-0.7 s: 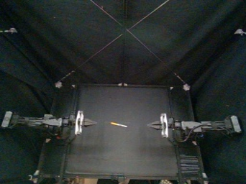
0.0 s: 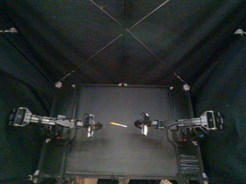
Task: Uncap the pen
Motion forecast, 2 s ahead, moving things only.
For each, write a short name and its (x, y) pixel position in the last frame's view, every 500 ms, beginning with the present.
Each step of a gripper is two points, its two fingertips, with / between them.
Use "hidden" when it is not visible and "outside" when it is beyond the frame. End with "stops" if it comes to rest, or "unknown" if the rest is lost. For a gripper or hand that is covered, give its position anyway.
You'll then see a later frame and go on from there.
left gripper: (103, 125)/(103, 126) (106, 121)/(105, 130) (107, 121)/(106, 129) (111, 121)/(111, 129) (113, 124)/(113, 129)
right gripper: (134, 123)/(134, 124) (126, 122)/(125, 129) (123, 124)/(123, 127) (121, 123)/(121, 126) (121, 126)/(121, 128)

